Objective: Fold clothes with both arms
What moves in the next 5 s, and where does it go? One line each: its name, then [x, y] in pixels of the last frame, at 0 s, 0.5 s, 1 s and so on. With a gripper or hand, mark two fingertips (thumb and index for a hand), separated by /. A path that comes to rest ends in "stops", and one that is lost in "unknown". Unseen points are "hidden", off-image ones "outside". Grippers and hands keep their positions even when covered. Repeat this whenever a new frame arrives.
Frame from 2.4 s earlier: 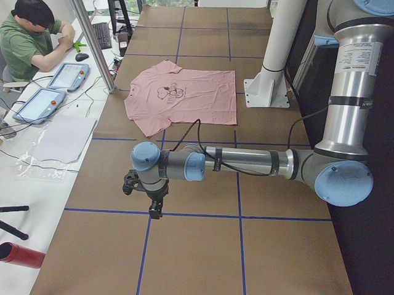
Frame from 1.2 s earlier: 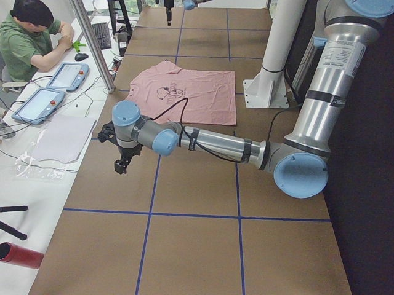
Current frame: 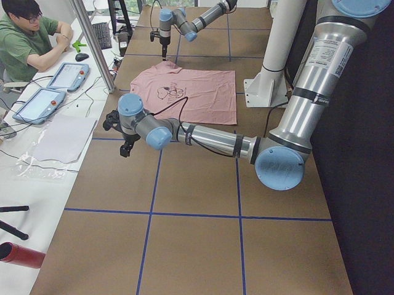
hand on the left: [61, 36]/[67, 36] [48, 47]/[53, 50] [36, 59]/[40, 63] [27, 66]/[30, 73] outside outside outside outside outside outside outside
hand on the right: [64, 43]/[67, 48] [57, 44]/[63, 46] [50, 46]/[58, 44] [39, 50]/[48, 46] [18, 61]/[24, 58] [5, 69]/[9, 66] [2, 72]/[6, 69] stops
robot's left gripper: [128, 155]/[138, 139] [128, 154]/[138, 139] [128, 154]/[138, 139] [128, 154]/[138, 138] [128, 154]/[138, 138] [128, 155]/[138, 139] [129, 156]/[138, 141] [128, 156]/[138, 140] [128, 154]/[138, 139] [137, 138]/[143, 124] [142, 133]/[145, 121]
robot's right gripper: [165, 61]/[165, 54] [166, 62]/[166, 56] [167, 63]/[167, 58] [166, 62]/[166, 60] [165, 61]/[165, 61] [165, 63]/[165, 63] [163, 70]/[163, 70] [157, 77]/[157, 77] [159, 82]/[158, 78] [163, 73]/[166, 65] [175, 56]/[176, 49]

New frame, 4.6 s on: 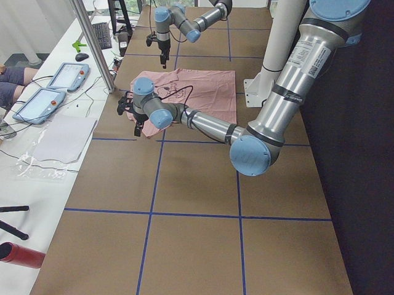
robot's left gripper: [139, 135]/[143, 121] [143, 135]/[146, 122] [147, 139]/[149, 127] [147, 141]/[150, 129] [147, 137]/[148, 132] [147, 131]/[147, 131] [147, 112]/[147, 111] [153, 96]/[153, 96] [154, 96]/[153, 94] [161, 96]/[160, 86] [179, 100]/[179, 88]
robot's right gripper: [166, 68]/[168, 60] [175, 55]/[177, 48] [176, 55]/[177, 47] [176, 55]/[177, 48] [176, 55]/[177, 47] [175, 54]/[177, 47] [175, 54]/[176, 47] [175, 53]/[176, 46] [175, 54]/[177, 46] [182, 54]/[183, 47] [204, 61]/[206, 54]

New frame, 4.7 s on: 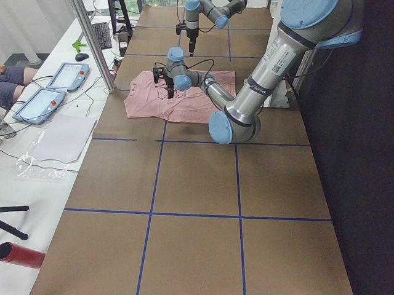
robot's left gripper: [168, 98]/[167, 86] [187, 102]/[188, 90] [191, 104]/[192, 91] [191, 103]/[193, 90] [191, 102]/[193, 89] [191, 103]/[193, 89] [191, 102]/[193, 89] [191, 103]/[193, 90] [203, 114]/[200, 101] [227, 122]/[221, 111] [234, 127]/[227, 117]
robot's right gripper: [191, 57]/[193, 50] [215, 66]/[216, 60] [230, 73]/[231, 66] [232, 74]/[233, 66] [232, 74]/[233, 67] [232, 75]/[233, 68] [231, 73]/[232, 71] [231, 71]/[231, 71] [230, 69]/[230, 69] stops

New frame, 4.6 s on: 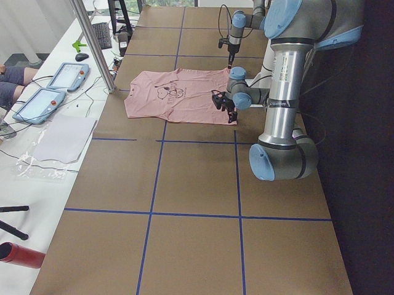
pink printed T-shirt: [181, 96] [181, 96] [181, 96] [183, 96] [190, 95] [197, 94] [200, 94] [195, 95] [189, 96] [185, 96] [182, 97]
robot's left gripper: [229, 123]/[224, 112] [234, 128]/[227, 117] [235, 128]/[229, 119] [233, 125]/[232, 122] [233, 120]/[233, 120] [243, 111]/[243, 111] [258, 99]/[258, 99] [237, 100]/[237, 100] [202, 105]/[202, 105] [176, 112]/[176, 112] [161, 122]/[161, 122]
robot's right gripper: [229, 69]/[229, 69] [229, 69]/[229, 69] [229, 69]/[229, 69] [229, 68]/[229, 68] [229, 67]/[229, 67] [236, 61]/[236, 61] [245, 50]/[245, 50] [227, 53]/[227, 53] [193, 56]/[193, 56] [175, 60]/[175, 60] [162, 64]/[162, 64]

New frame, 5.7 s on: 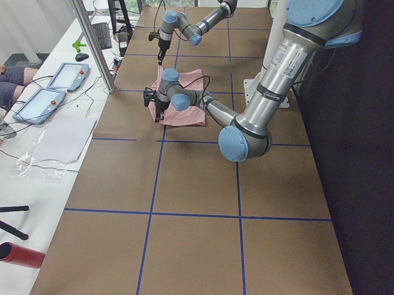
pink printed T-shirt: [179, 98] [179, 99] [179, 99] [179, 99] [179, 99] [179, 99] [179, 99] [179, 99] [179, 98] [189, 93] [204, 84]
robot's left gripper: [157, 122]/[157, 122] [157, 120]/[157, 120] [159, 123]/[159, 115] [161, 116]/[161, 104] [164, 109]/[163, 97] [165, 108]/[164, 96] [166, 108]/[165, 96] [166, 108]/[165, 96] [166, 108]/[165, 95] [167, 106]/[166, 93] [171, 105]/[170, 92]
robot's right gripper: [160, 65]/[160, 65] [163, 68]/[163, 68] [164, 70]/[166, 66] [178, 70]/[180, 65] [189, 73]/[192, 67] [194, 74]/[197, 68] [196, 74]/[199, 68] [198, 75]/[200, 71] [201, 72]/[201, 72] [213, 64]/[213, 64] [240, 60]/[240, 60]

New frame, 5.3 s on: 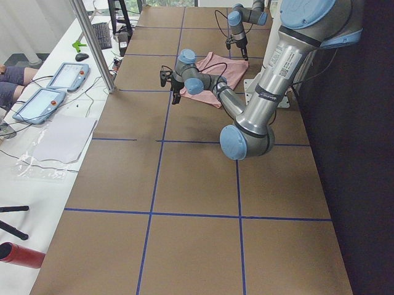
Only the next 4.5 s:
pink printed T-shirt: [212, 79] [212, 79] [211, 79] [211, 79] [211, 79] [210, 80] [206, 82] [201, 84] [196, 86] [191, 89]
robot's left gripper: [174, 104]/[173, 91] [198, 102]/[194, 91] [224, 105]/[216, 96] [224, 107]/[217, 98] [221, 108]/[216, 102] [218, 106]/[218, 106] [206, 104]/[206, 104] [180, 105]/[179, 105] [158, 101]/[158, 101] [148, 98]/[148, 97]
robot's right gripper: [247, 60]/[247, 59] [235, 59]/[237, 53] [220, 51]/[223, 46] [218, 50]/[222, 45] [217, 49]/[221, 45] [217, 49]/[221, 45] [217, 49]/[221, 45] [216, 49]/[220, 45] stops

